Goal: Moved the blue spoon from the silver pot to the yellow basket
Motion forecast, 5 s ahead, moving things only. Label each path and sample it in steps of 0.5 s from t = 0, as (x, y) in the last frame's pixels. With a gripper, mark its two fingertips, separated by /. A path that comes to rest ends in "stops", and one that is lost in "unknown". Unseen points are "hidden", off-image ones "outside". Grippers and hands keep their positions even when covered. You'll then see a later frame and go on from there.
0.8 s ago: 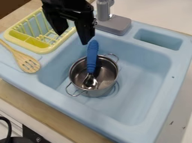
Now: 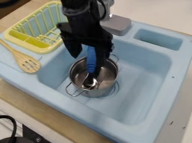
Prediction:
blue-handled spoon: (92, 65) (92, 65) (92, 65) (89, 65) (87, 65) (87, 65) (85, 64) (81, 53) (70, 29) (52, 11) (48, 11)
silver pot: (93, 76) (93, 76) (93, 76) (90, 76) (86, 76) (85, 76) (85, 77) stops
black robot gripper: (75, 58)/(101, 65) (77, 65)/(104, 70) (80, 67)/(107, 72) (79, 68)/(105, 73) (76, 70)/(100, 75) (79, 71)/(96, 74) (79, 67)/(91, 70) (76, 57)/(89, 58) (65, 33)/(79, 33) (46, 16)/(60, 15) (43, 17)/(56, 16)

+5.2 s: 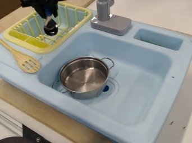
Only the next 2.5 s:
blue-handled spoon: (48, 13) (54, 18) (57, 19) (61, 20) stops
black robot gripper: (44, 19)/(56, 17) (49, 23)/(61, 22) (48, 24)/(65, 23) (48, 25)/(69, 24) (46, 24)/(69, 23) (44, 27)/(67, 27)

